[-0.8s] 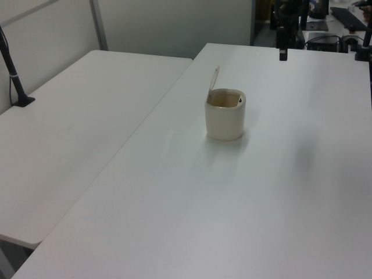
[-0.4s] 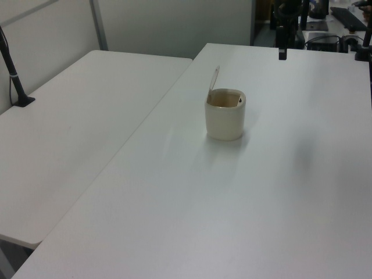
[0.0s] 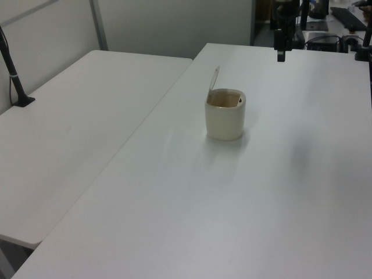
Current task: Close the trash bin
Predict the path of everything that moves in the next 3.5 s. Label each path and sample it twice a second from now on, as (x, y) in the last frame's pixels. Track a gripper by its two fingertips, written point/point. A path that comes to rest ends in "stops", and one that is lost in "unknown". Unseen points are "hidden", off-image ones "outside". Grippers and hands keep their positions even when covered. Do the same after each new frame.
cream trash bin lid: (213, 83) (213, 83) (213, 83) (217, 87) (225, 97) stops
gripper: (290, 50)/(283, 62) (242, 49)/(242, 49) (205, 55)/(205, 55) (218, 78)/(218, 78) (233, 95)/(233, 95) (233, 99)/(233, 99) (236, 96)/(236, 97) (278, 61)/(273, 71)

